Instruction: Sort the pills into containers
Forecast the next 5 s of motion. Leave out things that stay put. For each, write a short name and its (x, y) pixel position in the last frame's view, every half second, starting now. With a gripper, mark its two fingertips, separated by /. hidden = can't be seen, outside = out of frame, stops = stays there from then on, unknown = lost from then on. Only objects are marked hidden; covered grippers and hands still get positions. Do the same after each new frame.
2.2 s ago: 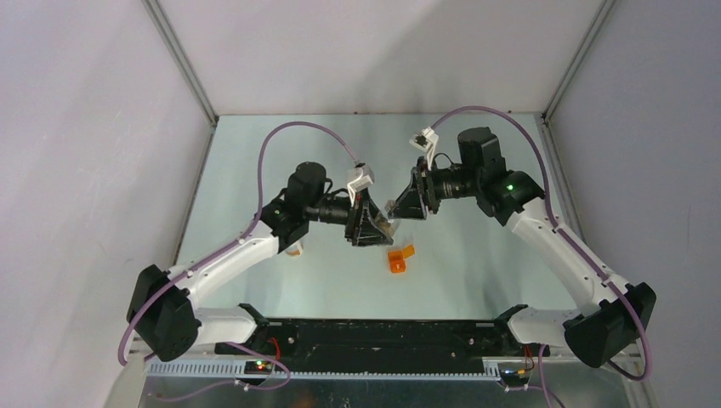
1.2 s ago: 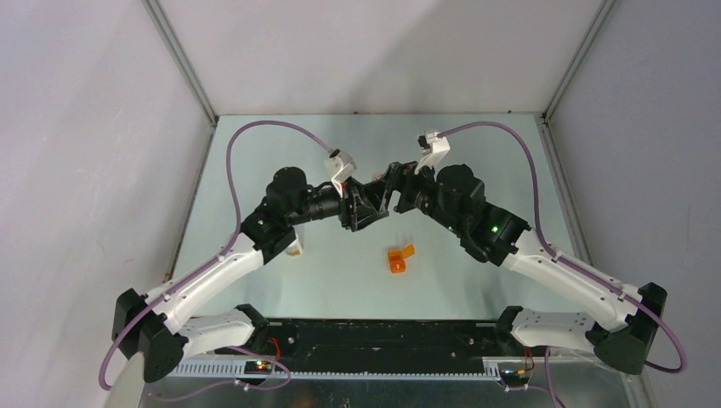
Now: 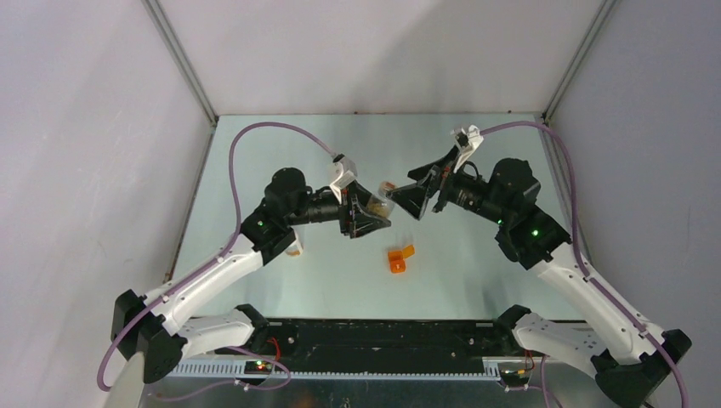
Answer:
robot's right gripper: (387, 192)/(407, 174) (377, 180)/(398, 177) (373, 178)/(393, 176) (375, 186)/(385, 181) (390, 210)/(399, 186) (380, 185)/(402, 182) (385, 184)/(393, 182) (391, 200)/(405, 180) (382, 188)/(403, 185) (381, 186)/(391, 186) (390, 198)/(396, 190)

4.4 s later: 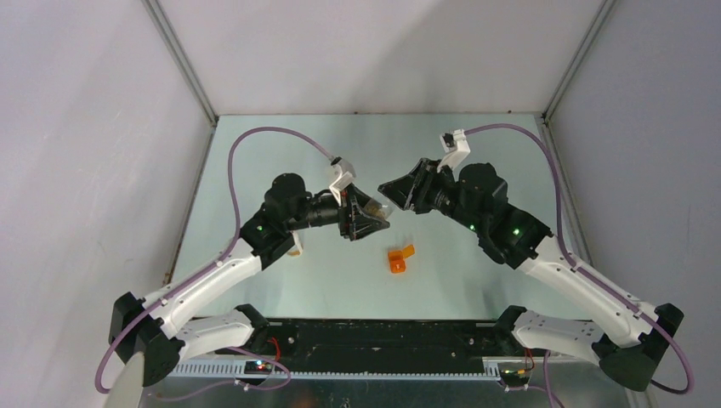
clear pill bottle: (379, 210) (380, 211) (381, 212) (376, 201) (371, 195) (371, 195) (371, 195) (371, 195) (371, 199) (372, 205) (373, 210)
small round bottle cap: hidden hidden (422, 241) (441, 236) (446, 229) (447, 237) (437, 234) stops
robot's left gripper: (383, 208)/(389, 222) (387, 212)/(392, 227) (388, 212)/(392, 227) (374, 203)/(384, 214) (368, 198)/(379, 207) (368, 198)/(379, 208) (368, 198)/(379, 208) (368, 198)/(379, 208) (369, 200)/(380, 210) (377, 206)/(385, 220) (382, 210)/(387, 225)
robot's right gripper: (382, 186)/(392, 186) (388, 195)/(395, 188) (379, 195)/(397, 183) (426, 176)/(449, 185) (440, 199)/(456, 207) (441, 219)/(449, 222) (441, 223)/(448, 225) (438, 229)/(443, 231) (436, 220)/(444, 223) (408, 202)/(429, 197) (373, 199)/(385, 199)

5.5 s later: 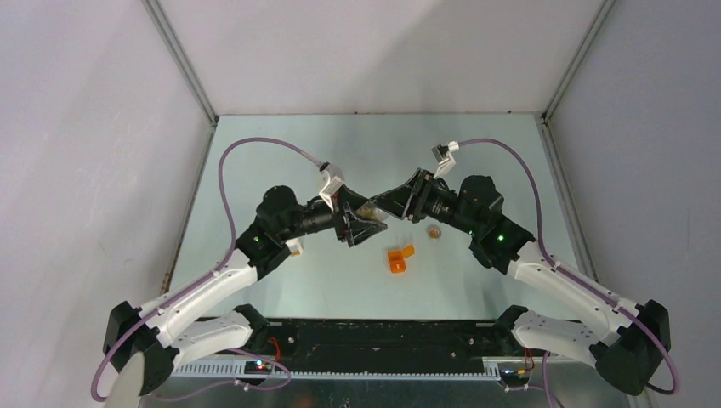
clear pill bottle: (373, 211) (376, 213) (379, 216) (382, 224) (389, 238) (393, 244) (398, 243) (403, 246) stops
robot's left gripper: (377, 205)/(386, 224) (375, 213)/(382, 225) (378, 217)/(385, 231) (370, 225)/(379, 240) (371, 242)/(379, 258) (365, 246)/(372, 262) stops
robot's right gripper: (371, 200)/(378, 200) (373, 200)/(383, 200) (376, 201)/(397, 202) (437, 211)/(460, 219) (453, 223)/(477, 233) (449, 227)/(473, 238) stops

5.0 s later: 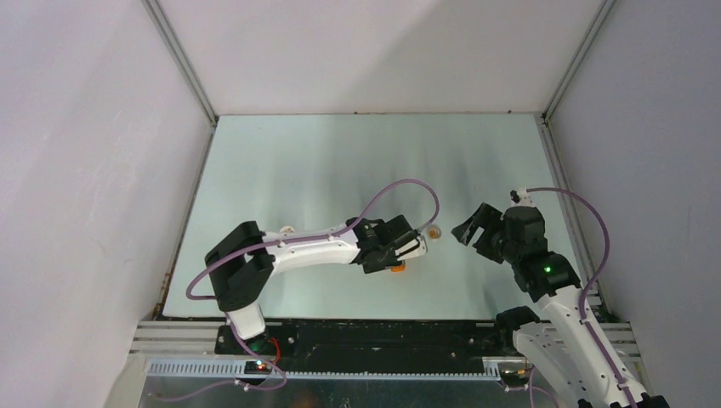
clear pill bottle: (407, 248) (401, 245) (376, 221) (368, 197) (358, 188) (359, 189) (366, 193) (381, 205) (387, 217) (387, 228) (385, 232)
small round bottle cap: (434, 232) (434, 232) (434, 232) (434, 232) (434, 232) (436, 232) (436, 226) (430, 208) (419, 214) (413, 222) (408, 226)
robot's left gripper: (367, 245)/(371, 262) (364, 242)/(370, 260) (358, 222)/(369, 237) (347, 183)/(364, 195) (354, 180)/(368, 195) (361, 184)/(373, 200) (366, 188)/(378, 204) (382, 202)/(391, 219) (384, 215)/(391, 234) (384, 223)/(389, 243) (384, 227)/(389, 247)
robot's right gripper: (454, 230)/(476, 242) (454, 230)/(476, 242) (451, 235)/(471, 246) (434, 237)/(458, 243) (427, 228)/(450, 230) (429, 233)/(445, 234) (431, 226)/(444, 227) (426, 202)/(436, 200) (414, 219)/(420, 211) (408, 227)/(414, 219) (403, 231)/(410, 223)

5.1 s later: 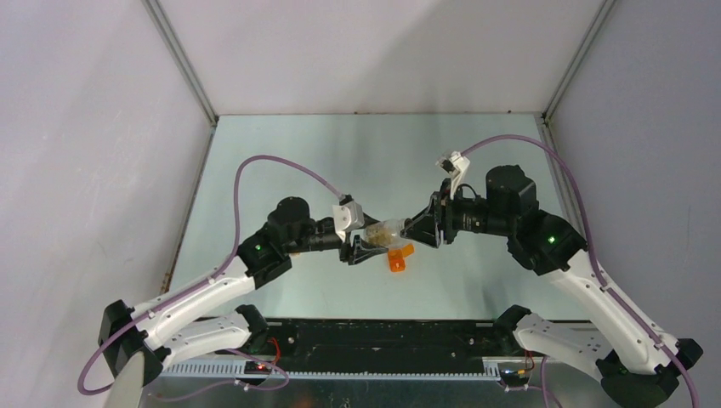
clear pill bottle: (384, 232) (382, 237) (384, 242) (382, 236) (387, 223) (391, 217) (399, 215) (405, 222) (401, 220) (395, 213) (395, 210)
small round bottle cap: (407, 227) (404, 231) (406, 236) (403, 233) (410, 216) hidden (418, 200) hidden hidden hidden hidden
robot's left gripper: (384, 228)/(388, 248) (381, 233)/(385, 253) (381, 238)/(384, 258) (381, 234)/(385, 254) (386, 218)/(392, 237) (392, 214)/(399, 231) (400, 215)/(405, 233) (401, 221)/(404, 239) (397, 217)/(401, 235) (393, 210)/(399, 228) (393, 208)/(399, 226)
robot's right gripper: (402, 231)/(409, 223) (397, 236)/(404, 227) (400, 244)/(405, 232) (396, 238)/(404, 228) (381, 204)/(407, 207) (402, 206)/(424, 192) (409, 202)/(423, 191) (410, 182)/(428, 180) (423, 186)/(445, 181) (388, 215)/(403, 208) (385, 211)/(394, 208)

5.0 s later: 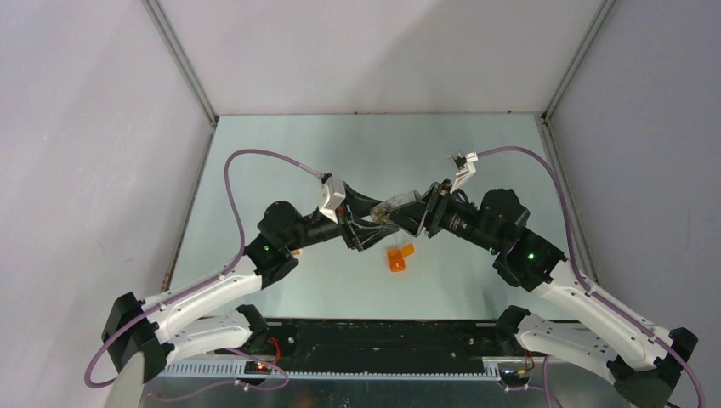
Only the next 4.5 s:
clear pill bottle: (395, 210) (398, 215) (395, 220) (393, 220) (394, 220) (395, 228) (397, 236) stops
small round bottle cap: hidden hidden hidden hidden (411, 205) (412, 213) (414, 224) (416, 230) stops
robot's left gripper: (393, 208)/(399, 226) (387, 211)/(398, 237) (391, 217)/(399, 241) (394, 220)/(399, 237) (392, 219)/(398, 236) (394, 227)/(399, 244) (395, 238)/(397, 256) stops
robot's right gripper: (385, 211)/(395, 208) (387, 219)/(398, 214) (386, 224)/(398, 219) (384, 224)/(398, 219) (393, 215)/(414, 208) (404, 222)/(422, 207) (410, 227)/(422, 215) (409, 219)/(423, 210) (417, 210)/(437, 200) (413, 234)/(427, 212)

